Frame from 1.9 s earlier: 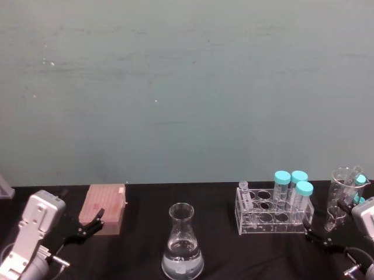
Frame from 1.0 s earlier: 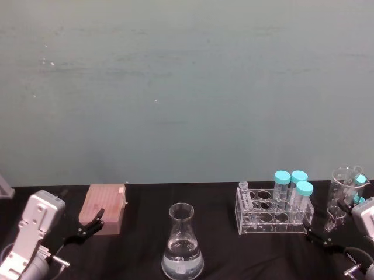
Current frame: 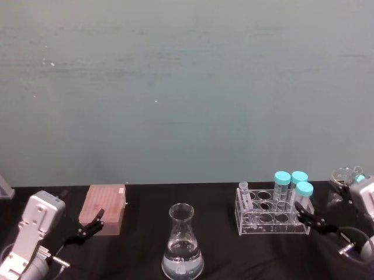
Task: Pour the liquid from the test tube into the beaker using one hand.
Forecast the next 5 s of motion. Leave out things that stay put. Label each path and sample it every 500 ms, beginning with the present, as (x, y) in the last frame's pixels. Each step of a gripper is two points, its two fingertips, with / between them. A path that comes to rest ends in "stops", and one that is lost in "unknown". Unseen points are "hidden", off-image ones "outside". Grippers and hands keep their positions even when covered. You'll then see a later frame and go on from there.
right gripper: (296, 203)/(330, 182) (274, 192)/(303, 170) (253, 186)/(280, 164) (242, 192)/(267, 170) (236, 199)/(259, 177) (233, 199)/(256, 177) (230, 199)/(254, 177) (228, 201)/(251, 179) (227, 200)/(250, 178) (228, 198)/(251, 176) (230, 196)/(252, 175)

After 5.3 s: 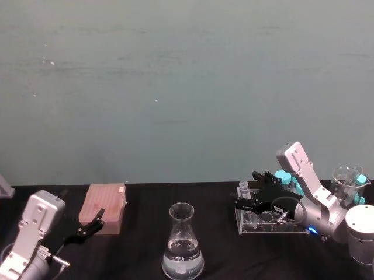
clear uncapped test tube: (249, 205) (249, 205) (251, 203) (252, 195) (252, 185) (251, 174) (248, 165) (240, 166) (229, 169) (221, 176) (214, 180)
right gripper: (230, 195)/(253, 174) (235, 191)/(249, 177) (238, 188)/(247, 180) (240, 180)/(248, 173) (241, 171)/(249, 165) (239, 161)/(247, 154) (233, 154)/(242, 145) (220, 158)/(228, 147) (206, 165)/(213, 153) (195, 173)/(202, 161) (190, 181)/(195, 168)

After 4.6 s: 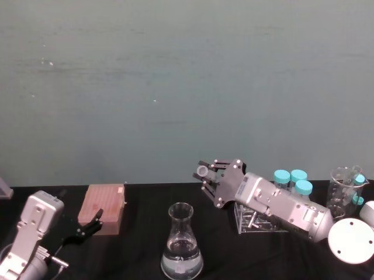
clear uncapped test tube: (219, 177) (213, 180) (208, 181) (203, 182) (201, 182) stops
right gripper: (193, 175)/(200, 163) (189, 183)/(193, 170) (187, 185)/(190, 174) (185, 187)/(186, 178) (184, 188)/(184, 179) (184, 188)/(184, 180) (184, 188)/(183, 181) (184, 189)/(183, 182) stops

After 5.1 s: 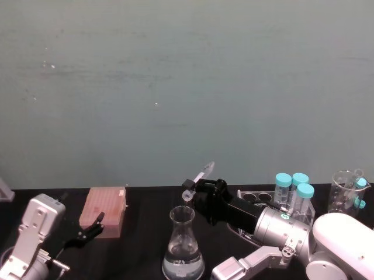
clear uncapped test tube: (199, 181) (198, 180) (198, 179) (199, 178) (199, 176) (200, 172) (212, 163) (243, 154) (258, 161) (254, 174) (250, 181)
right gripper: (185, 191)/(183, 184) (185, 190)/(182, 184) (185, 190)/(182, 184) (186, 189)/(183, 183) (187, 187)/(183, 181) (187, 183)/(184, 177) (195, 170)/(196, 162) (225, 149)/(231, 138) (246, 148)/(255, 140) (242, 161)/(251, 155) (238, 168)/(247, 162)

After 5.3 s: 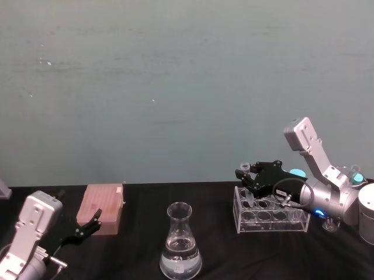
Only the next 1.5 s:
clear uncapped test tube: (248, 185) (247, 191) (247, 192) (247, 202)
right gripper: (236, 171)/(244, 166) (236, 178)/(243, 172) (235, 179)/(243, 173) (231, 182)/(245, 170)

